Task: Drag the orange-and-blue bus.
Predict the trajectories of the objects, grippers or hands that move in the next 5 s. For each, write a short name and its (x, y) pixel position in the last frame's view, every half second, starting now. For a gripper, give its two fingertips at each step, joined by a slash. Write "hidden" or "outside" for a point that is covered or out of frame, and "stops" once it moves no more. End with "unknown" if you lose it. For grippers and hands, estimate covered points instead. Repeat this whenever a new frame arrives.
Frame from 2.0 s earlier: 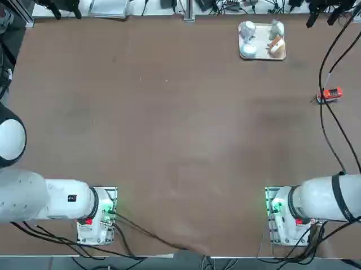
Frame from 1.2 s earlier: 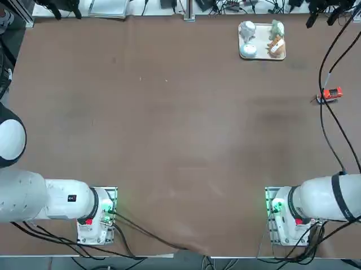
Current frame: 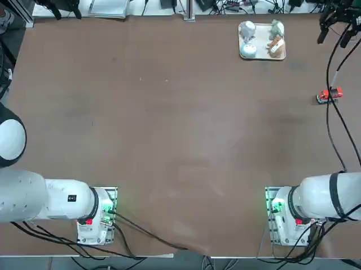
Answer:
right gripper: (319, 43)/(343, 47) (327, 48)/(347, 60) (345, 60)/(358, 76) (335, 67)/(342, 84) (333, 74)/(338, 90) (330, 81)/(335, 97) (328, 86)/(333, 101) (327, 88)/(331, 102) stops

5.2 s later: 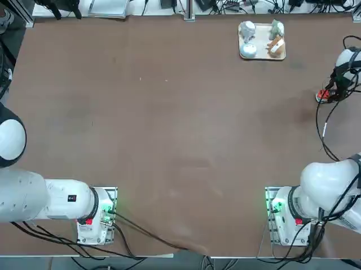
orange-and-blue toy bus: (328, 96) (314, 94) (301, 92) (296, 92) (293, 92) (289, 93) (281, 93) (272, 94) (262, 94) (255, 95) (249, 96)
right gripper: (327, 89)/(329, 102) (312, 88)/(315, 100) (300, 86)/(302, 97) (295, 86)/(298, 97) (293, 87)/(295, 98) (288, 87)/(290, 99) (281, 88)/(283, 99) (272, 88)/(273, 99) (263, 89)/(263, 100) (255, 89)/(255, 101) (250, 90)/(249, 102)

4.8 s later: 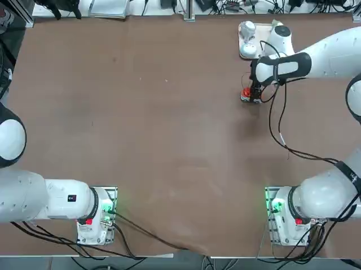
orange-and-blue toy bus: (252, 95) (246, 97) (240, 98) (235, 99) (232, 100) stops
right gripper: (252, 89)/(252, 101) (247, 91)/(246, 103) (241, 93)/(240, 105) (236, 94)/(235, 105) (234, 94)/(232, 106) (232, 94)/(231, 106) (231, 95)/(231, 107) (231, 94)/(232, 108) (234, 88)/(236, 102) (236, 74)/(244, 88) (254, 61)/(268, 70)

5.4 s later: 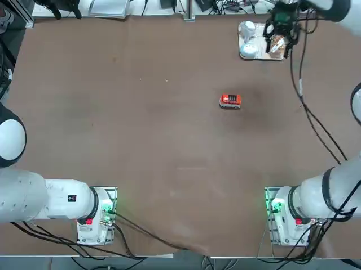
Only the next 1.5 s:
right gripper: (267, 52)/(286, 57) (286, 44)/(306, 45) (305, 32)/(326, 30) (310, 22)/(331, 21)

